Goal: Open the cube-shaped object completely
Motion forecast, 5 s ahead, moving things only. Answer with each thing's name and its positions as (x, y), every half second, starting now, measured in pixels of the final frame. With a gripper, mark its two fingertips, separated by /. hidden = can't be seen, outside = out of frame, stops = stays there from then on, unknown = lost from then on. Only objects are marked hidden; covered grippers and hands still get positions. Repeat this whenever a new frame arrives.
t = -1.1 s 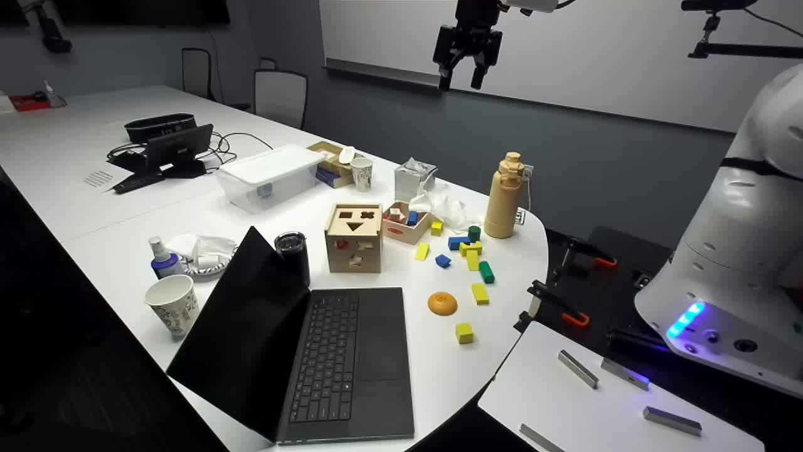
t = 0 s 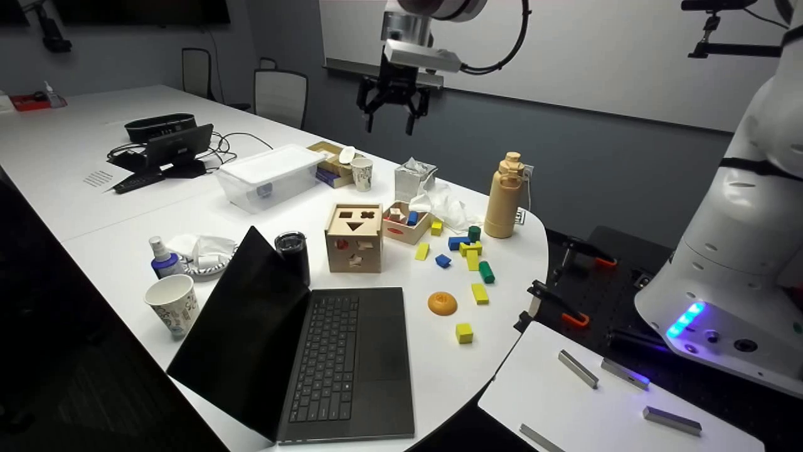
robot gripper: (368, 132)/(409, 134) (340, 177)/(380, 179) (338, 199)/(377, 200) (342, 209)/(380, 210) (337, 212)/(374, 213) (334, 215)/(371, 216) (333, 218)/(369, 218) (331, 223)/(368, 221) (330, 231)/(368, 229) (329, 239)/(368, 236) (327, 238)/(366, 235)

